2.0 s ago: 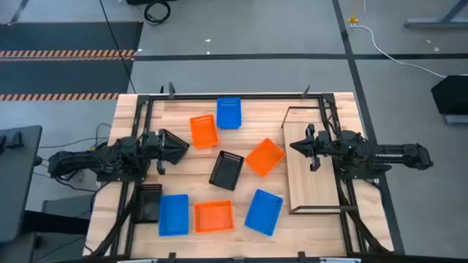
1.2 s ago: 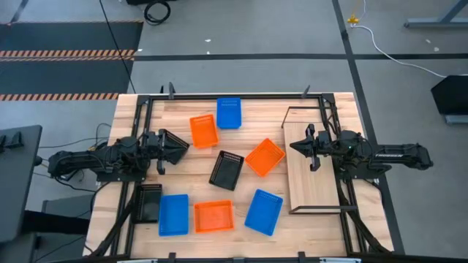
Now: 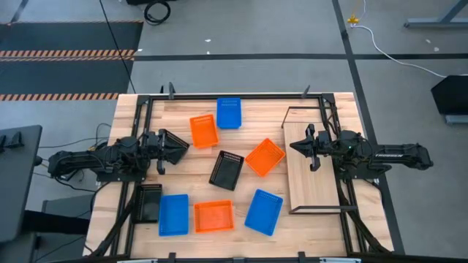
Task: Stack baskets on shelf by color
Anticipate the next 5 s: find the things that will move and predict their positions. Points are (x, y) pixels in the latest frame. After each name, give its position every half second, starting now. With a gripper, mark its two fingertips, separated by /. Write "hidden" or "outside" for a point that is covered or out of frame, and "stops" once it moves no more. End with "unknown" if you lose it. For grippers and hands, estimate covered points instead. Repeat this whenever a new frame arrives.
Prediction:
robot's left gripper: (185, 148)/(185, 150) (185, 149)/(185, 150) (185, 148)/(185, 150) (184, 151)/(184, 153) (179, 129)/(181, 137) (182, 116)/(186, 126) (183, 117)/(186, 127) (183, 120)/(186, 129) (184, 124)/(186, 132) stops
robot's right gripper: (289, 145)/(289, 144) (289, 145)/(289, 144) (289, 145)/(289, 144) (289, 145)/(289, 144) (293, 137)/(293, 137) (288, 125)/(289, 121) (256, 148)/(259, 140) (256, 169)/(260, 162) (254, 169)/(259, 162) (251, 172)/(256, 166) (252, 163)/(254, 161)

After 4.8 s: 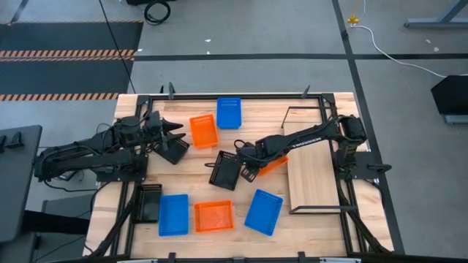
orange plastic basket: (268, 158) (262, 148) (264, 145) (266, 141) (269, 141) (274, 151) (292, 177) (303, 182) stops
robot's left gripper: (184, 126)/(186, 134) (184, 126)/(186, 134) (184, 126)/(186, 134) (184, 127)/(186, 135) (184, 127)/(186, 135) (184, 128)/(186, 135) (184, 128)/(186, 136) (184, 132)/(186, 139) (186, 141)/(187, 149) stops
robot's right gripper: (252, 167)/(256, 161) (253, 161)/(254, 160) (253, 151)/(254, 151) (266, 145)/(266, 145) (266, 132)/(267, 132) (271, 154)/(271, 154) (286, 184)/(286, 183) (294, 189)/(295, 186) (290, 183)/(293, 175) (286, 174)/(288, 166) (282, 150)/(285, 143)

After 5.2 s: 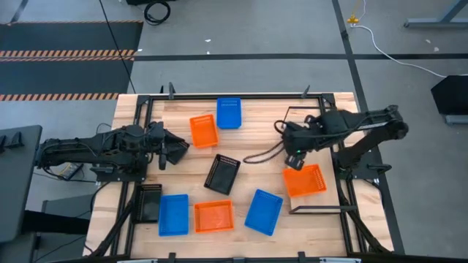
orange plastic basket: (305, 180) (305, 180) (305, 180) (305, 180) (304, 180) (302, 178) (299, 176) (302, 164) (305, 149) (307, 139) (306, 136)
robot's right gripper: (291, 150)/(295, 143) (297, 168)/(299, 161) (296, 185)/(298, 178) (297, 187)/(298, 180) (297, 170)/(299, 164) (297, 171)/(298, 165) (300, 168)/(301, 163) (305, 150)/(305, 149) (305, 137)/(305, 137) (305, 127)/(305, 127) (304, 125)/(304, 123)

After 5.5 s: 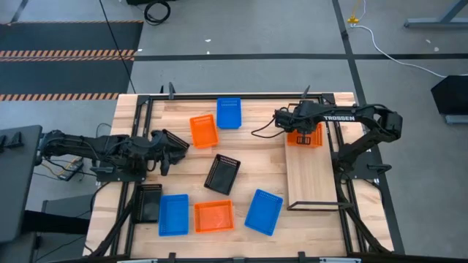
robot's left gripper: (184, 149)/(186, 156) (184, 149)/(186, 156) (184, 151)/(186, 158) (184, 151)/(186, 158) (184, 151)/(186, 158) (184, 150)/(186, 157) (188, 148)/(191, 154) (205, 164)/(205, 172) (211, 177)/(210, 186) (217, 165)/(219, 173) (206, 162)/(211, 167)
robot's right gripper: (306, 124)/(307, 119) (296, 136)/(297, 130) (288, 151)/(290, 145) (293, 157)/(295, 151) (302, 150)/(303, 145) (298, 156)/(300, 150) (247, 153)/(248, 146) (239, 141)/(241, 135) (240, 137)/(242, 131) (253, 136)/(256, 131) (256, 132)/(260, 126)

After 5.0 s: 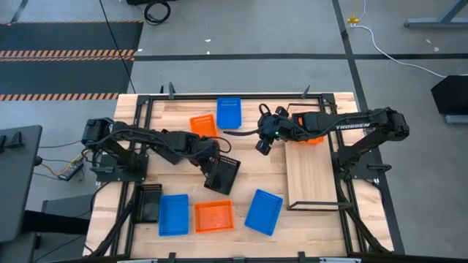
black plastic basket: (222, 175) (221, 175) (222, 175) (220, 168) (224, 163) (236, 161) (247, 160) (252, 159) stops
robot's left gripper: (206, 162)/(211, 167) (208, 164)/(213, 170) (216, 163)/(219, 170) (222, 156)/(222, 157) (239, 141)/(239, 142) (253, 145)/(253, 146) (256, 137)/(257, 143) (234, 166)/(231, 172) (246, 166)/(243, 173) (241, 163)/(239, 170) (244, 168)/(243, 168)
robot's right gripper: (256, 132)/(260, 126) (253, 124)/(256, 118) (254, 118)/(257, 113) (266, 123)/(270, 118) (266, 134)/(269, 129) (272, 139)/(277, 134) (281, 143)/(285, 138) (281, 142)/(286, 137) (281, 146)/(285, 141) stops

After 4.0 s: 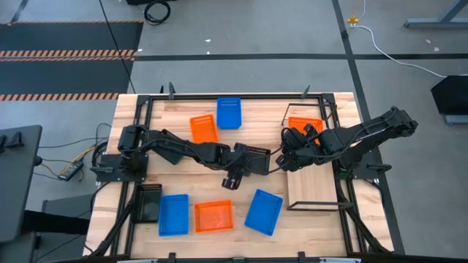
black plastic basket: (252, 159) (252, 159) (253, 158) (265, 159) (280, 154) (283, 154) (287, 155) stops
robot's left gripper: (246, 166)/(243, 173) (241, 163)/(239, 170) (244, 168)/(243, 168) (260, 169)/(260, 169) (273, 164)/(273, 164) (277, 163)/(277, 163) (280, 164)/(280, 165) stops
robot's right gripper: (281, 146)/(285, 141) (280, 146)/(284, 141) (280, 146)/(285, 141) (280, 143)/(285, 138) (272, 139)/(276, 134) (295, 148)/(299, 143) (296, 157)/(299, 152) (293, 172)/(294, 166) (292, 173)/(293, 166) (292, 167)/(292, 161) (291, 169)/(292, 162)

